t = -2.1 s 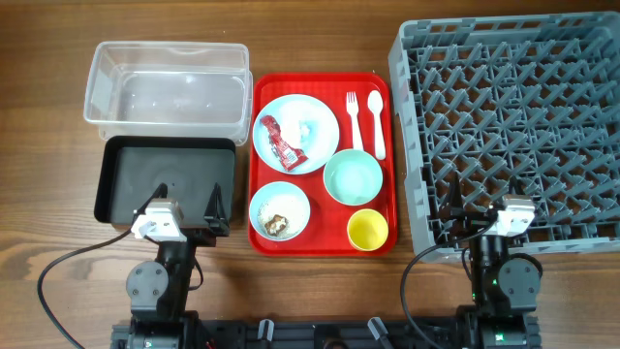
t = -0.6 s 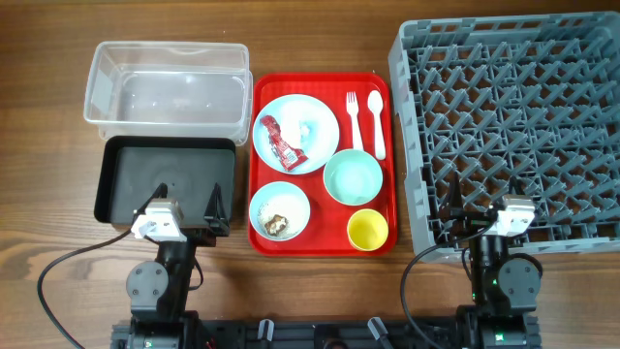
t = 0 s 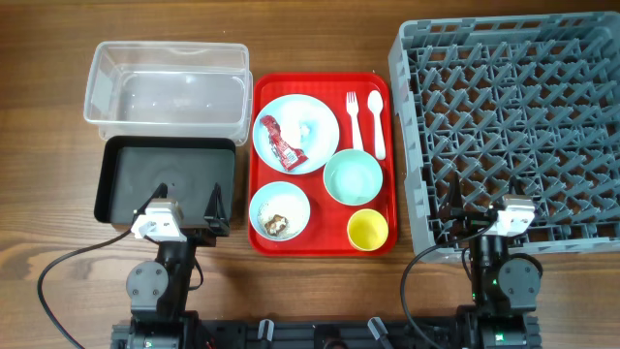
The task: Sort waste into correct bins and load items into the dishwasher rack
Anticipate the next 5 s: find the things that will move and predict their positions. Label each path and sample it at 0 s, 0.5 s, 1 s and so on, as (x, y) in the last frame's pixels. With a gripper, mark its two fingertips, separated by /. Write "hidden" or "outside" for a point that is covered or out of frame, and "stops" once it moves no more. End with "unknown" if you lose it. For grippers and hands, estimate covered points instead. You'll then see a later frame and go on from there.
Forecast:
yellow cup: (367, 230) (367, 230) (367, 230) (367, 230) (366, 230) (362, 231) (345, 206) (306, 135) (304, 138) (310, 148) (321, 154)
robot's left gripper: (166, 186)/(215, 185) (166, 186)/(216, 186) (194, 174)/(243, 194) (201, 163)/(244, 172) (263, 162)/(297, 162) (341, 221)/(363, 231) (337, 217)/(337, 217) (292, 144)/(292, 144) (295, 147)/(295, 147) (297, 148)/(297, 148) (308, 155)/(308, 155)
robot's right gripper: (456, 174)/(510, 177) (456, 174)/(510, 177) (421, 185)/(469, 170) (428, 166)/(477, 154) (407, 152)/(448, 153) (412, 143)/(453, 149) (412, 143)/(453, 149) (328, 186)/(337, 143) (322, 157)/(335, 119) (338, 176)/(337, 133) (317, 172)/(319, 143)

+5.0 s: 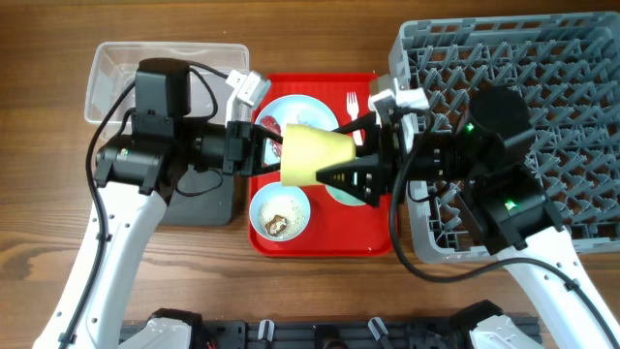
yellow cup: (317, 155) (387, 135) (457, 174) (462, 189) (446, 187) (437, 185) stops
light blue bowl: (279, 210) (279, 210) (279, 210) (279, 210) (279, 210) (279, 210) (279, 210) (265, 203) (228, 184) (203, 164) (207, 157)
rice and brown food scraps: (280, 217) (280, 217) (280, 217) (280, 217) (280, 217) (280, 217) (280, 217) (263, 211) (220, 197) (190, 188) (198, 190)
robot's left gripper: (308, 156)/(308, 156) (300, 141)/(308, 144) (289, 131)/(304, 133) (289, 131)/(304, 132) (289, 133)/(304, 133) (288, 171)/(325, 175) (293, 208)/(313, 210) (304, 214)/(304, 214) (252, 163)/(252, 163) (205, 150)/(205, 150) (202, 141)/(202, 141)
robot's right gripper: (317, 173)/(319, 143) (360, 153)/(370, 133) (462, 181)/(493, 194) (451, 183)/(483, 195) (440, 168)/(471, 177) (461, 132)/(498, 137) (454, 135)/(495, 142) stops

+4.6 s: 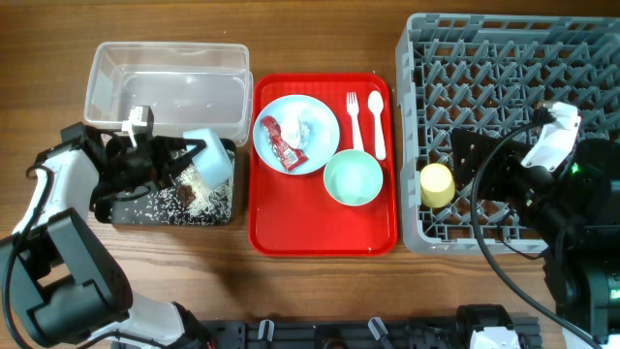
light blue bowl: (208, 157) (207, 157) (230, 174) (264, 199) (276, 207) stops
crumpled white napkin: (298, 129) (298, 129) (298, 129) (298, 129) hidden hidden hidden hidden hidden hidden (129, 101)
robot's left gripper: (205, 145)/(205, 145) (197, 139)/(197, 139) (234, 162)/(234, 162) (304, 211)/(304, 211) (297, 169)/(334, 170) (297, 137)/(329, 140) (284, 115)/(317, 114) (292, 125)/(307, 126) (292, 106)/(292, 106) (183, 79)/(214, 69) (268, 136)/(293, 125)
robot's right gripper: (453, 132)/(496, 141) (453, 133)/(496, 141) (453, 132)/(496, 141) (453, 133)/(496, 142) (451, 136)/(496, 146) (445, 137)/(491, 148) (443, 138)/(492, 150) (443, 141)/(491, 153) stops

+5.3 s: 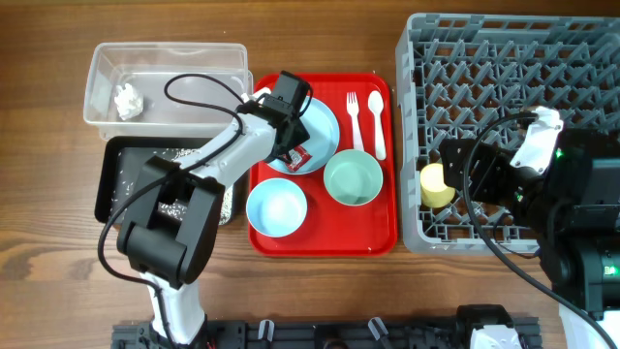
red wrapper: (285, 145) (288, 139) (178, 82) (168, 85) stops
robot's left gripper: (274, 146)/(294, 135) (286, 129)/(286, 129) (162, 77)/(178, 62) (149, 102)/(198, 84) (107, 145)/(168, 128) (93, 151)/(157, 139) (148, 182)/(199, 179) (163, 187)/(209, 183) stops
robot's right gripper: (442, 144)/(491, 157) (442, 145)/(491, 157) (442, 145)/(491, 158) (442, 146)/(490, 159) (441, 142)/(486, 160) (423, 138)/(465, 161) (410, 136)/(449, 159) (410, 111)/(447, 132) (405, 116)/(442, 136) (320, 166)/(358, 149) (296, 206)/(318, 194)

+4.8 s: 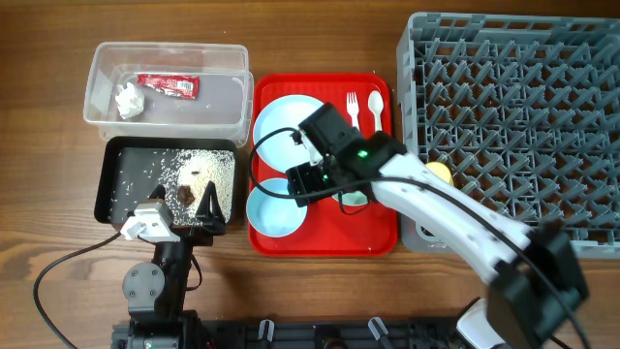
light blue bowl: (276, 207) (295, 186) (356, 151) (543, 84) (539, 91) (517, 106) (494, 120) (486, 123) stops
green bowl: (353, 177) (353, 177) (353, 177) (353, 177) (353, 177) (353, 177) (353, 177) (353, 177) (353, 177) (351, 174) (431, 126)
robot's right gripper: (291, 191)/(322, 179) (306, 209)/(307, 209) (398, 129)/(398, 129) (574, 98)/(575, 98) (556, 92)/(557, 92) (551, 103)/(551, 103) (482, 111)/(503, 102) (346, 160)/(374, 143) (365, 156)/(383, 148) (371, 163)/(372, 163) (405, 116)/(405, 116)

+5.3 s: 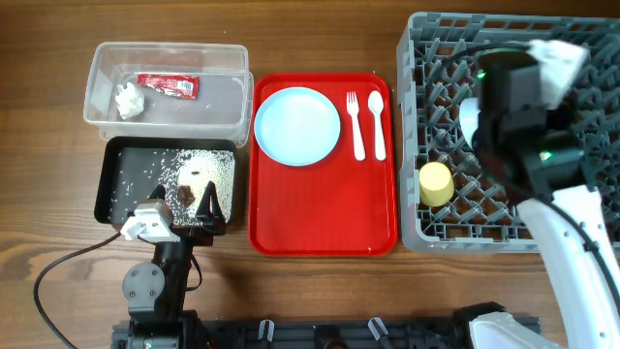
green bowl: (511, 80) (559, 97) (594, 111) (566, 114) (539, 124) stops
robot's right gripper: (561, 95)/(562, 95) outside (610, 110)/(610, 110) (565, 105)/(583, 101) (438, 95)/(464, 88) (347, 166)/(348, 166) (394, 188)/(394, 188) (413, 211)/(413, 211) (336, 151)/(360, 145) (311, 118)/(345, 107) (348, 123)/(371, 120)

